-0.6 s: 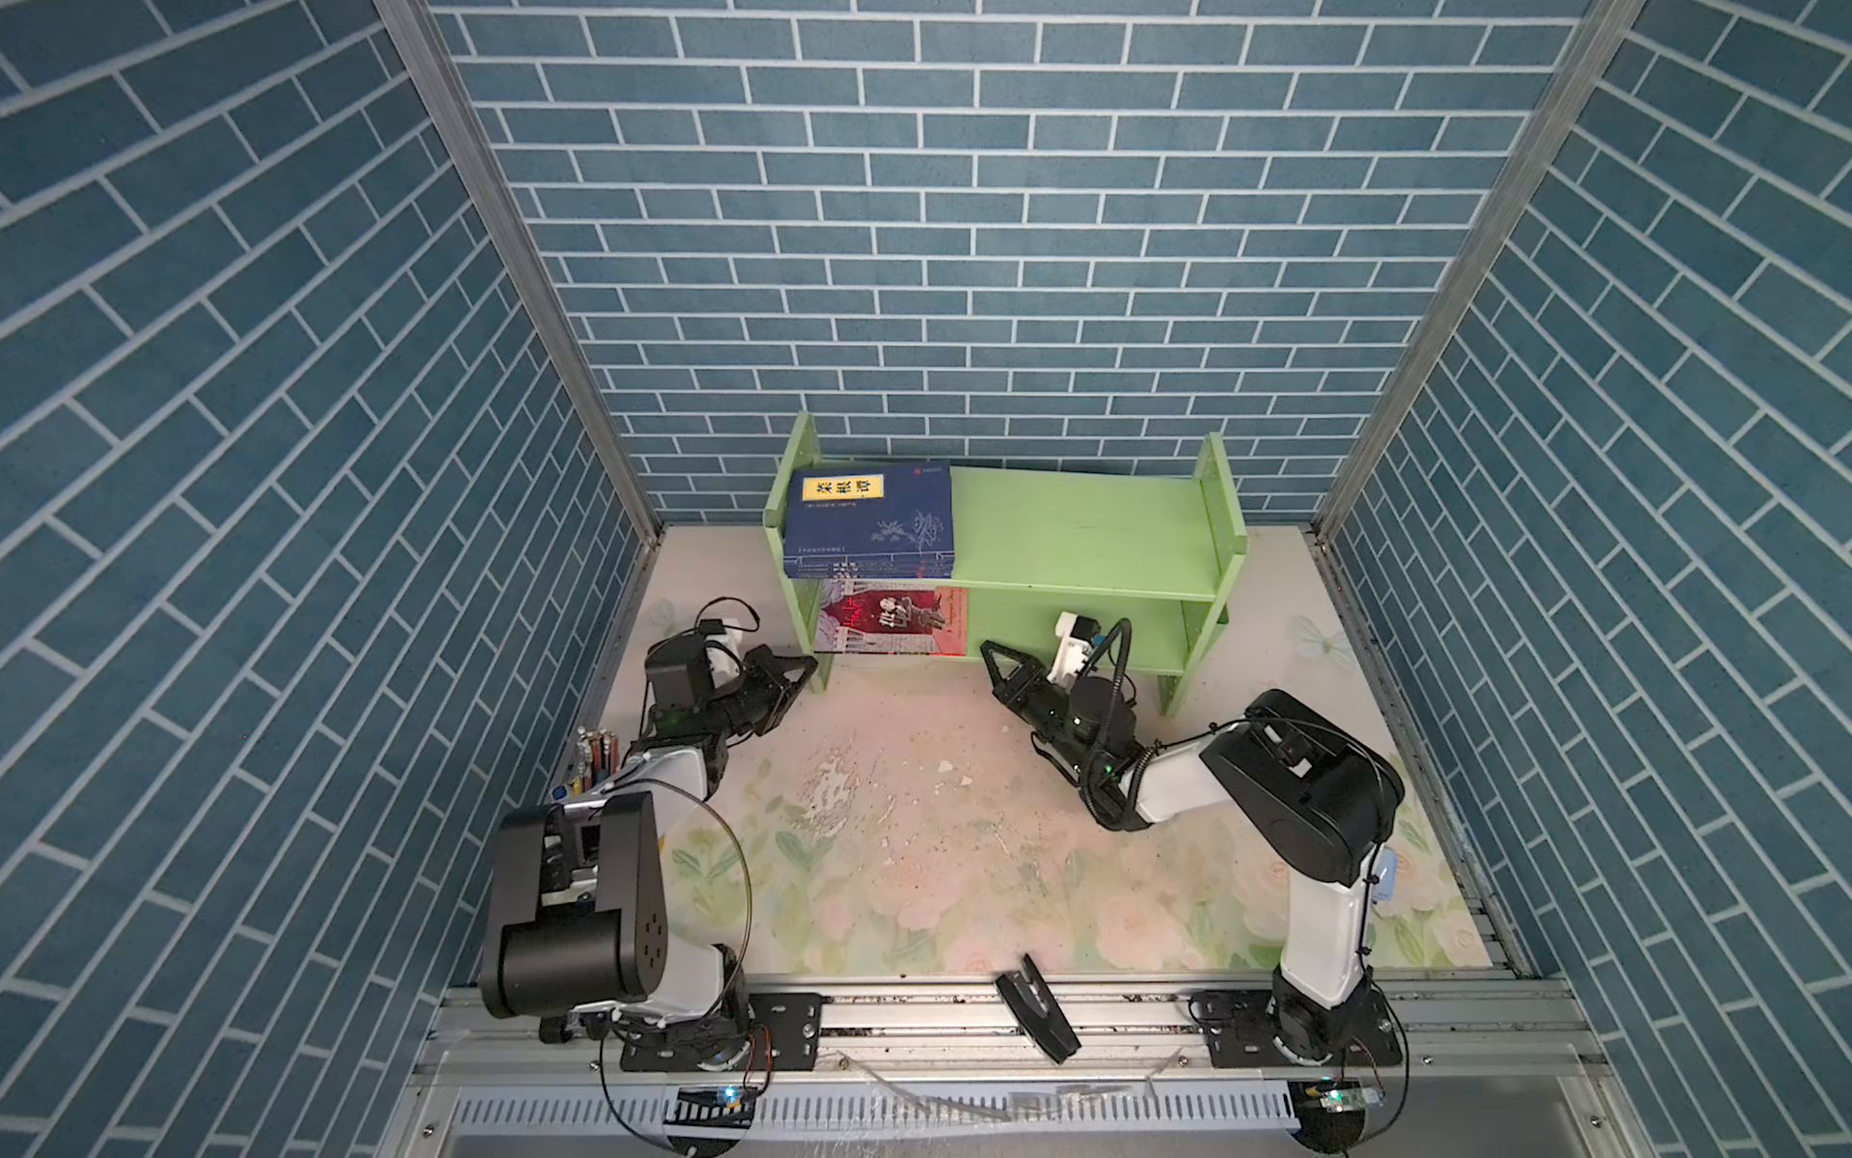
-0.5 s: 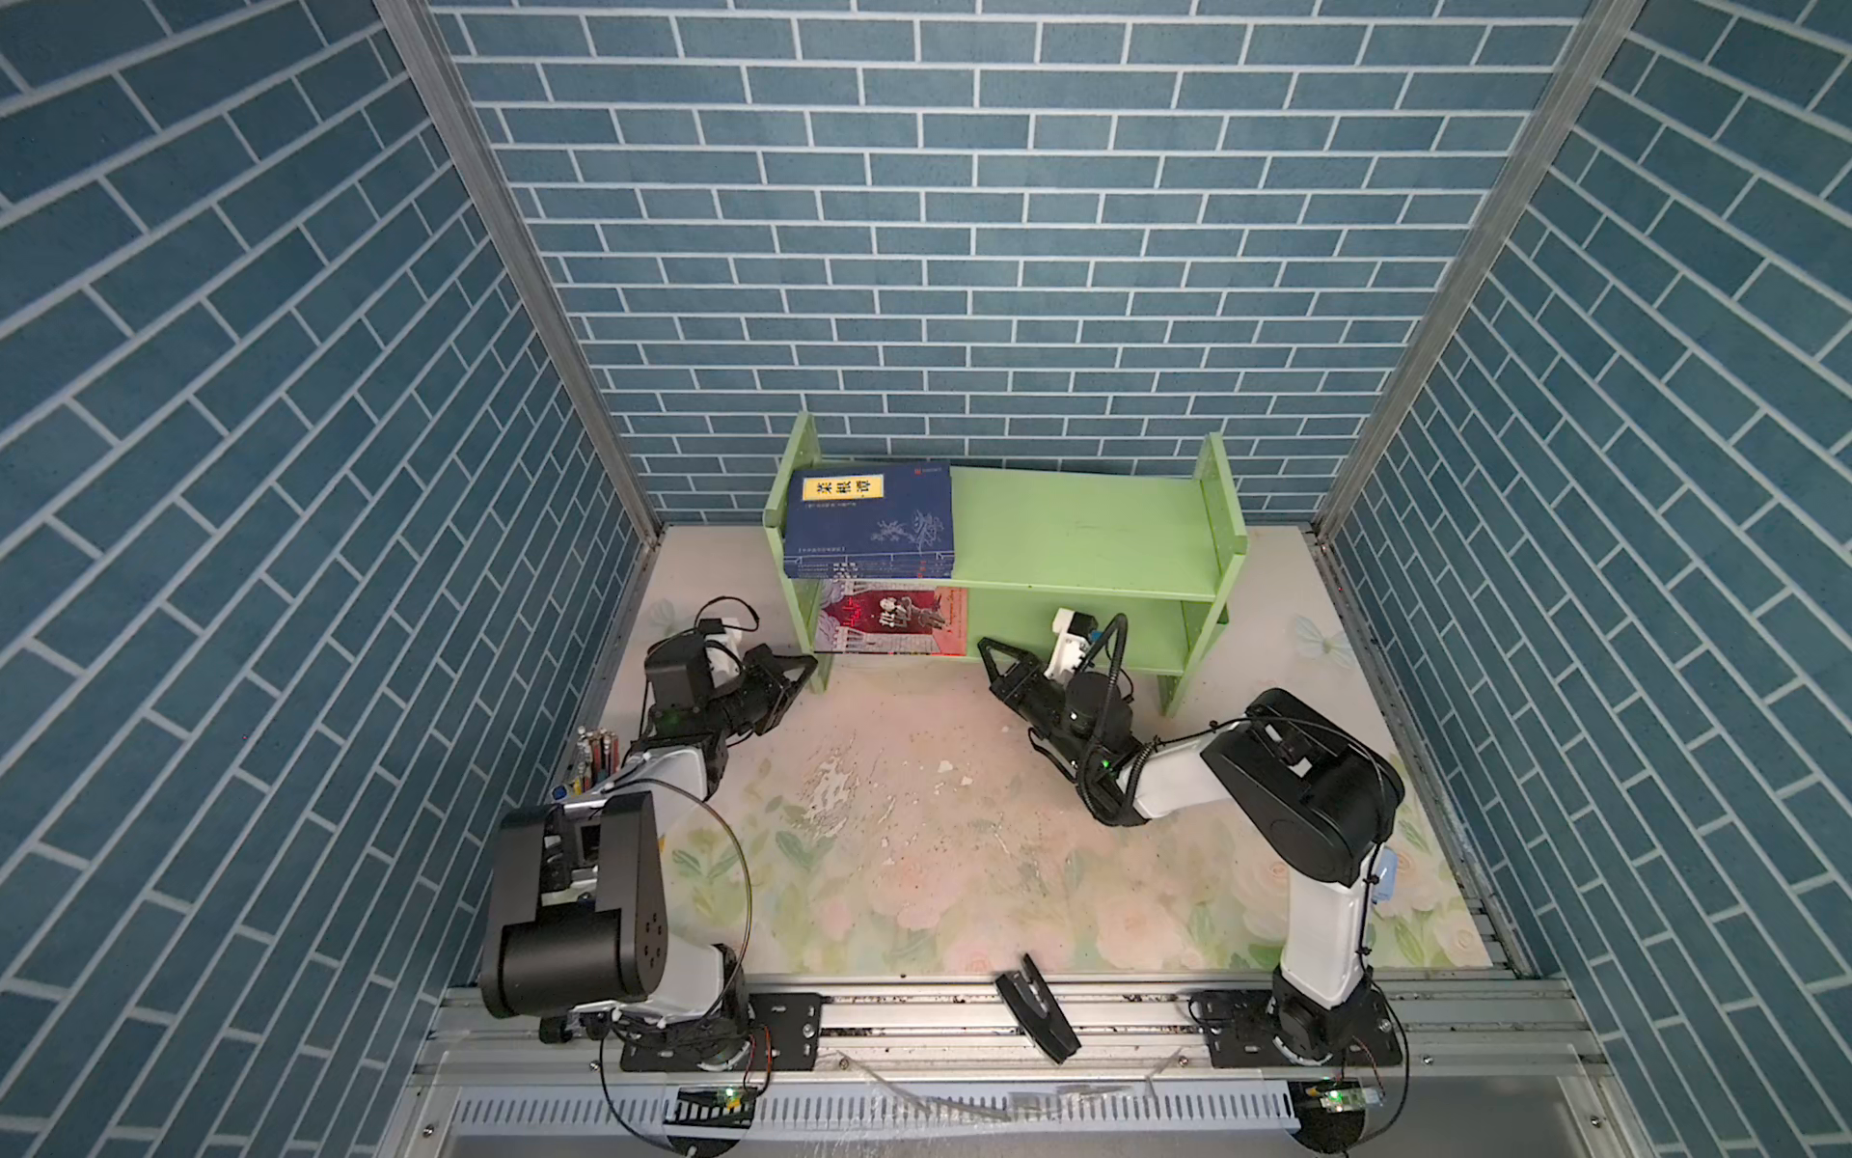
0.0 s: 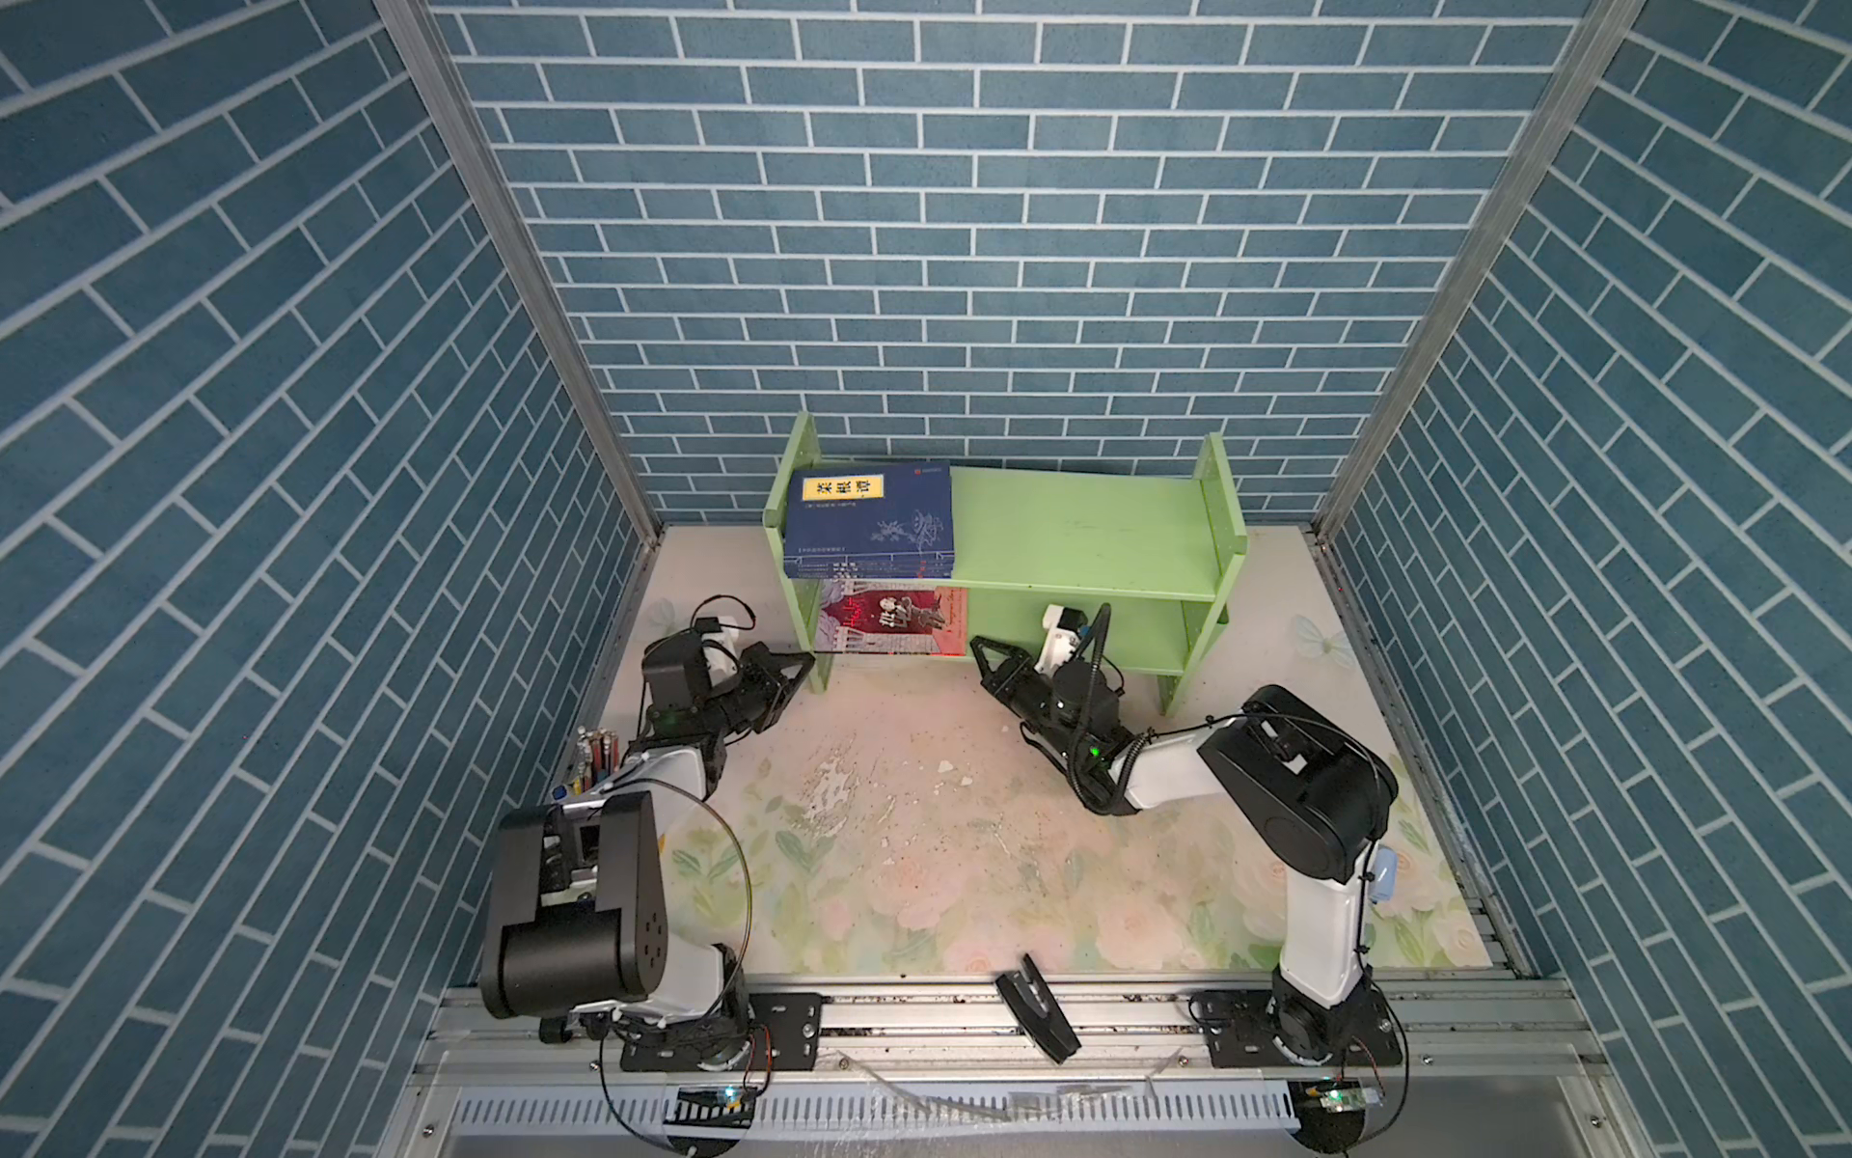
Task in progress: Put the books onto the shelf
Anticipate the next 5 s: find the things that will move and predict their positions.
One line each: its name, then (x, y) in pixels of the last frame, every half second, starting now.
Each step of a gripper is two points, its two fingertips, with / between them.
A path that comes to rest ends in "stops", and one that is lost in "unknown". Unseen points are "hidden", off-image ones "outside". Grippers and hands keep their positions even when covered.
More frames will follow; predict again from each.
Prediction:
robot's left gripper: (811, 658)/(811, 657) (811, 657)/(811, 656) (810, 656)/(810, 655) (809, 653)/(809, 652) (809, 654)/(810, 653) (810, 654)/(810, 653) (809, 653)/(810, 653) (810, 653)/(810, 652) (785, 659)/(789, 653) (754, 682)/(782, 679) (688, 703)/(741, 692)
robot's right gripper: (974, 642)/(974, 642) (965, 642)/(965, 642) (965, 642)/(965, 642) (965, 642)/(965, 642) (966, 643)/(967, 643) (968, 644)/(968, 644) (969, 645)/(970, 645) (973, 647)/(974, 647) (994, 692)/(994, 692) (1054, 740)/(1105, 745) (1219, 680)/(1299, 700)

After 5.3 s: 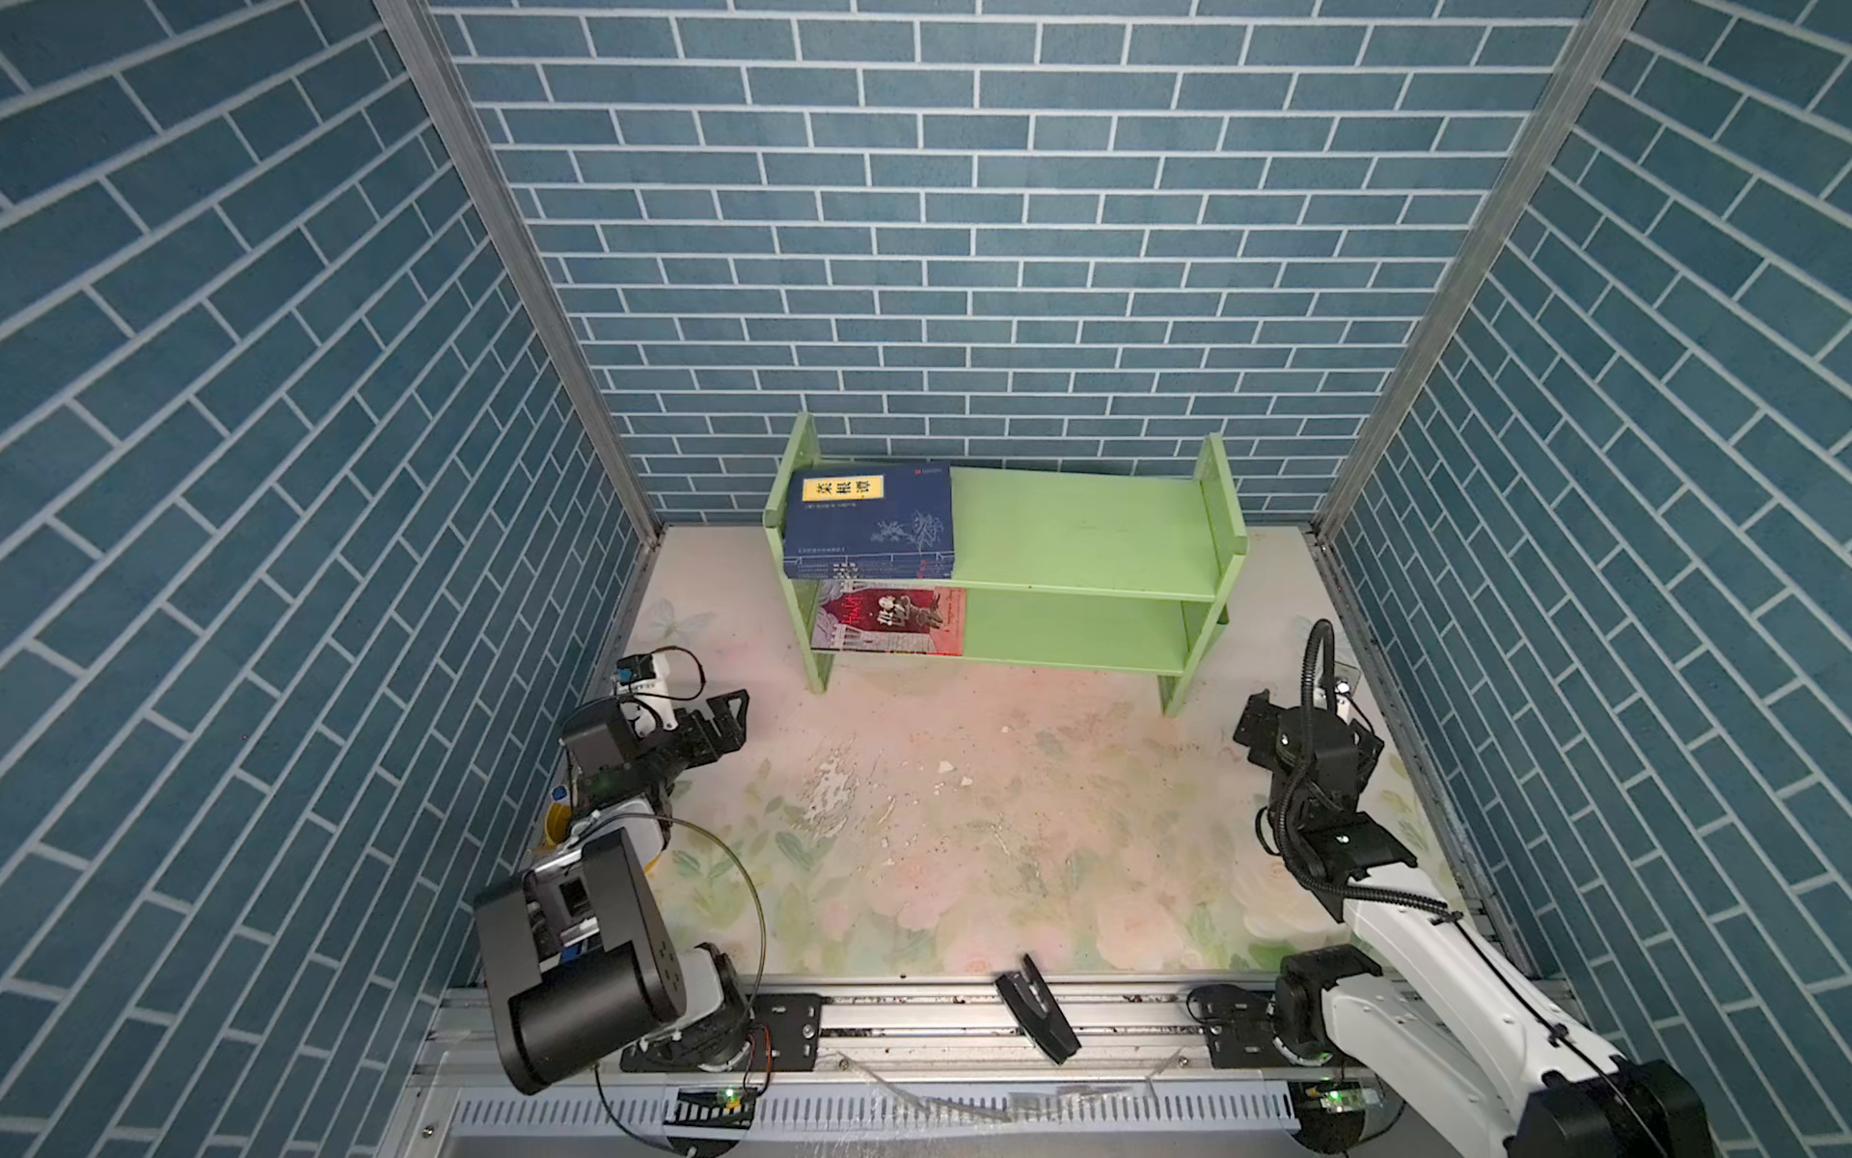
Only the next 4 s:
robot's left gripper: (688, 710)/(745, 695) (692, 691)/(749, 681) (724, 683)/(789, 685) (737, 670)/(803, 676) stops
robot's right gripper: (1268, 694)/(1348, 722) (1272, 710)/(1347, 737) (1255, 689)/(1329, 708) (1254, 668)/(1326, 686) stops

